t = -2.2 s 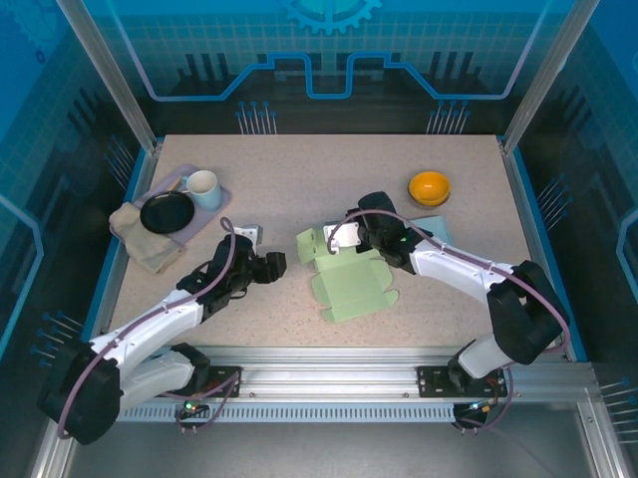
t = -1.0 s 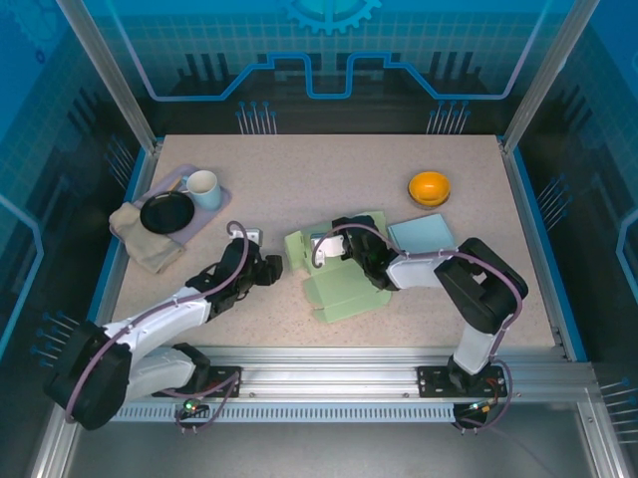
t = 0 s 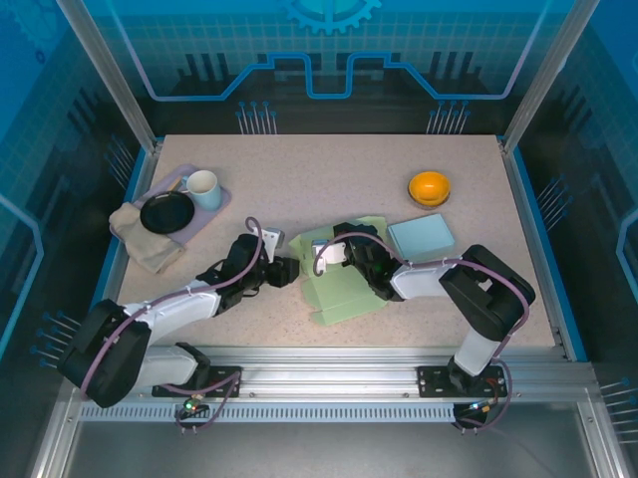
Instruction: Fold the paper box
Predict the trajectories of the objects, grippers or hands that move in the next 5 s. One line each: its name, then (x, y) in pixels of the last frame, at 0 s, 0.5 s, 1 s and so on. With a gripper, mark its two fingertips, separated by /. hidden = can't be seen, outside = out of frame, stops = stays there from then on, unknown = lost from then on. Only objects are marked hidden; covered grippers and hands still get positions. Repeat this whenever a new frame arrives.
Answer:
robot's left gripper: (280, 260)/(297, 264) (289, 263)/(301, 267) (291, 258)/(304, 262) (291, 253)/(306, 258) (296, 254)/(311, 259) (298, 254)/(310, 259) (299, 257)/(310, 262) (301, 260)/(313, 264) (299, 253)/(312, 256) (294, 246)/(308, 249) (301, 244)/(314, 248)

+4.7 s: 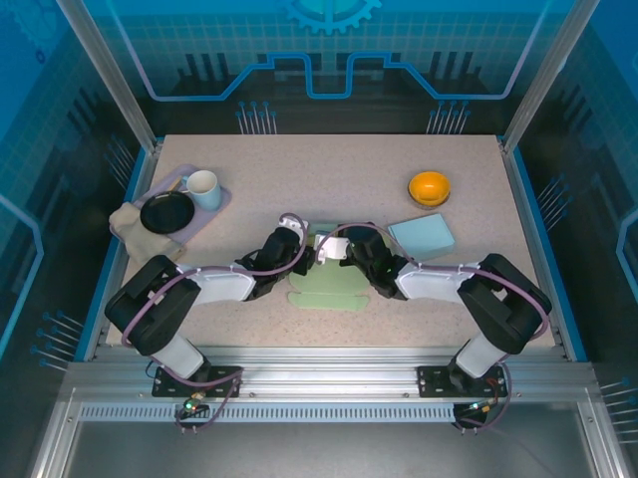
light green paper box: (332, 267) (332, 269) (332, 271) (330, 274) (328, 279) (325, 283) (324, 286) (323, 286) (319, 279) (314, 271) (314, 269)
robot's left gripper: (297, 244)/(310, 248) (302, 241)/(317, 246) (304, 241)/(311, 243) (293, 242)/(295, 242) (292, 243)/(294, 243) (305, 246)/(306, 246) (305, 250)/(310, 252) (303, 257)/(304, 258) (289, 253)/(291, 253) (284, 247)/(286, 247) (284, 247)/(286, 247)
robot's right gripper: (338, 229)/(338, 229) (339, 230)/(339, 230) (341, 236)/(341, 236) (337, 239)/(338, 233) (347, 212)/(357, 200) (342, 242)/(351, 233) (342, 252)/(352, 244) (343, 255)/(353, 246) (350, 248)/(361, 241) (341, 236)/(356, 234) (332, 233)/(346, 236)

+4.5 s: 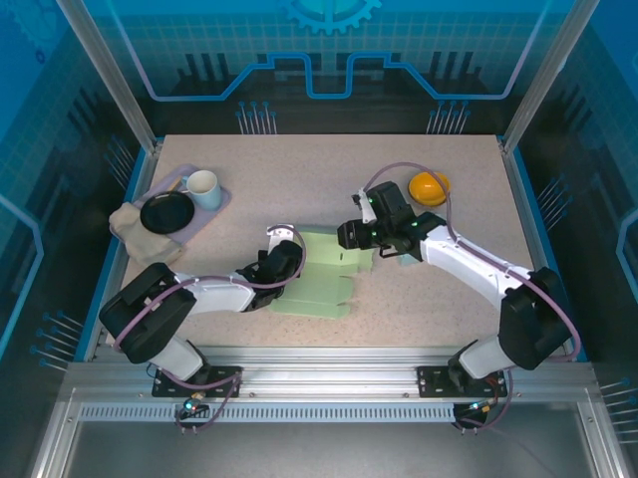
light green paper box: (314, 271) (314, 269) (314, 266) (314, 264) (313, 263) (311, 264) (310, 264) (311, 264) (310, 265) (310, 264) (309, 258)
robot's right gripper: (341, 236)/(357, 234) (332, 233)/(347, 236) (327, 222)/(336, 228) (331, 222)/(342, 229) (347, 250)/(361, 251) (341, 253)/(357, 253) (340, 252)/(356, 253) (337, 253)/(352, 255) (315, 252)/(330, 254) (316, 256)/(331, 257) (379, 212)/(396, 207)

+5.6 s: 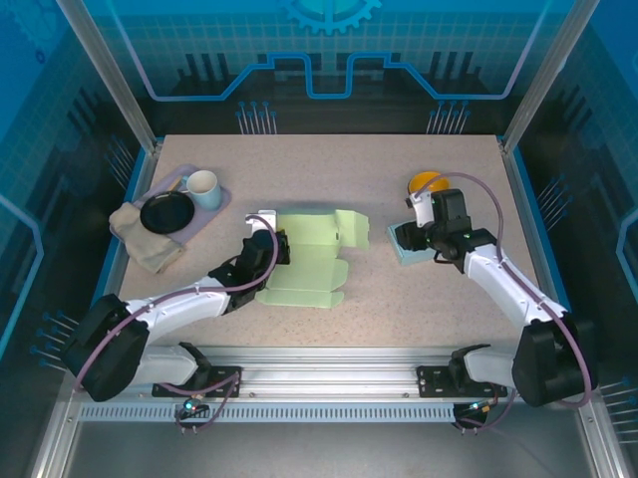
light green paper box: (306, 256) (307, 258) (305, 260) (303, 260) (306, 257) (309, 250) (312, 243) (312, 248) (320, 251) (329, 252) (326, 272)
robot's left gripper: (276, 230)/(277, 230) (280, 231)/(281, 231) (281, 233)/(282, 233) (281, 232)/(283, 233) (280, 233)/(282, 233) (279, 229)/(281, 229) (279, 232)/(281, 232) (273, 234)/(275, 234) (281, 236)/(282, 236) (310, 227)/(312, 228) (316, 248)/(317, 249)
robot's right gripper: (400, 231)/(417, 226) (370, 242)/(382, 234) (351, 250)/(359, 238) (336, 249)/(344, 238) (333, 239)/(342, 230) (342, 220)/(347, 217) (343, 219)/(349, 216) (334, 221)/(350, 213) (341, 226)/(357, 219) (389, 212)/(409, 207) (393, 250)/(412, 247)

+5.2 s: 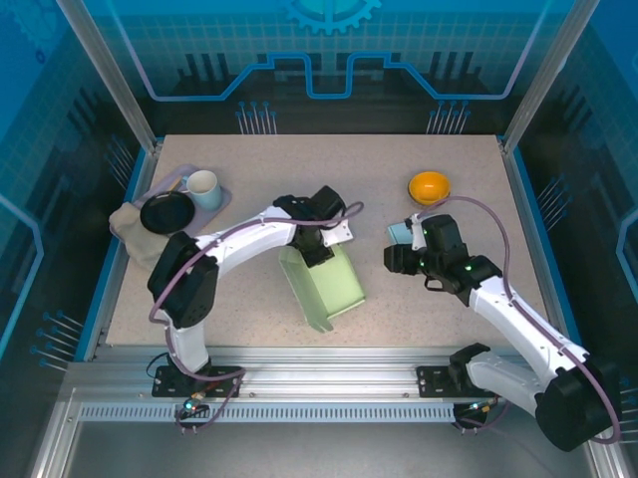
light green paper box: (323, 282) (321, 281) (320, 281) (321, 282) (321, 282) (321, 282) (322, 270) (316, 257) (307, 264) (311, 262) (314, 266)
robot's left gripper: (318, 255)/(319, 256) (311, 264)/(312, 266) (315, 246)/(319, 261) (321, 226)/(329, 245) (274, 204)/(299, 207) (269, 276)/(289, 261) (294, 254)/(294, 254) (305, 224)/(305, 224) (315, 232)/(315, 232) (316, 234)/(316, 234) (322, 237)/(322, 237)
robot's right gripper: (388, 254)/(406, 252) (386, 251)/(404, 251) (387, 256)/(405, 255) (387, 256)/(405, 255) (376, 257)/(394, 251) (375, 258)/(393, 250) (374, 259)/(392, 251) (372, 254)/(390, 245) (364, 234)/(380, 226) (344, 235)/(355, 225) (336, 241)/(343, 230)

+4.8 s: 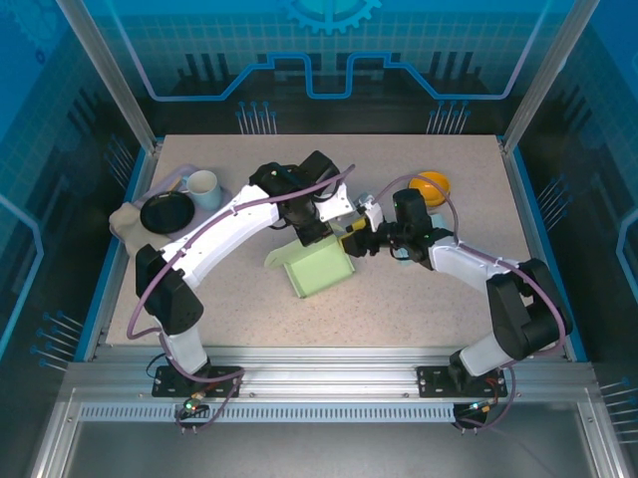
light green paper box: (312, 261) (315, 273) (315, 283) (314, 282) (315, 266) (315, 258) (314, 257) (313, 259) (312, 261) (308, 264) (294, 267)
robot's left gripper: (320, 234)/(320, 234) (322, 244)/(322, 244) (322, 252)/(322, 253) (321, 250)/(322, 252) (254, 176)/(281, 186) (241, 200)/(268, 185) (271, 230)/(296, 215) (277, 234)/(302, 221) (265, 236)/(288, 222) (290, 247)/(310, 229) (289, 241)/(311, 222)
robot's right gripper: (339, 240)/(347, 230) (335, 251)/(338, 240) (335, 264)/(334, 253) (334, 260)/(334, 260) (334, 246)/(334, 246) (336, 241)/(336, 241) (335, 241)/(335, 241) (335, 242)/(335, 242) (334, 247)/(334, 247) (333, 248)/(333, 248) (322, 256)/(322, 256)

